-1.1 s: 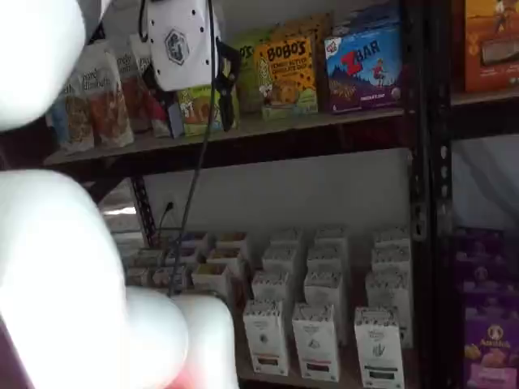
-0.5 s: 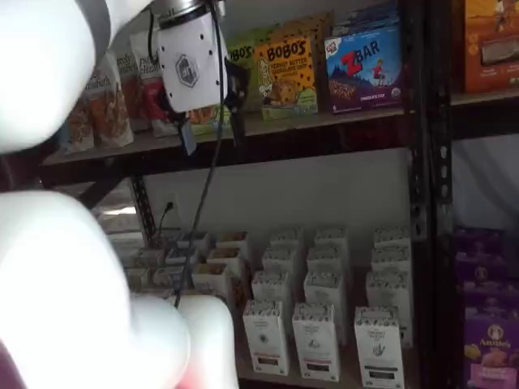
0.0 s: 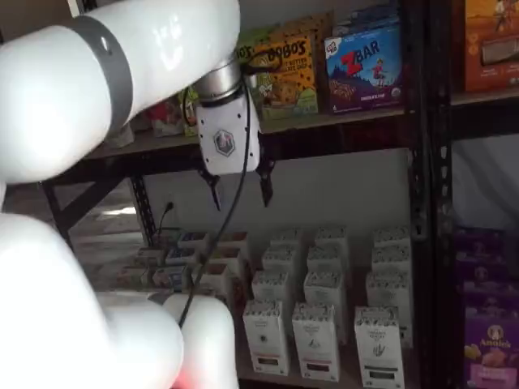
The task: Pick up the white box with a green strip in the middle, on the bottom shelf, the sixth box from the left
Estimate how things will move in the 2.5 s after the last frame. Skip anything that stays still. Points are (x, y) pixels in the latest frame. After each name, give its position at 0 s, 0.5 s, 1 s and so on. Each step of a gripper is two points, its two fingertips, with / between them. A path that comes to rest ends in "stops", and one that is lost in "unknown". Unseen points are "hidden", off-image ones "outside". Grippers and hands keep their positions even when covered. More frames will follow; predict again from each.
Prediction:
gripper: (224, 200)/(267, 196) (255, 254)/(295, 252) (278, 304)/(316, 304) (295, 329)/(331, 330) (304, 335)/(338, 336) (319, 327)/(352, 327)

